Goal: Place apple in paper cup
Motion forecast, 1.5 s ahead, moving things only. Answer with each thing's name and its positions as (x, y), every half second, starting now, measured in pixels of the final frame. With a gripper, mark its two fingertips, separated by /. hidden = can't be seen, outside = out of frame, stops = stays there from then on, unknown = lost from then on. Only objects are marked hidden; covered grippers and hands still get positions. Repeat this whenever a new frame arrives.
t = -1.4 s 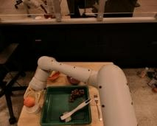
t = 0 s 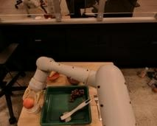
robot's right gripper: (29, 103)/(27, 102) (29, 103)/(27, 102) (35, 106)/(21, 100) (38, 107)/(19, 98)

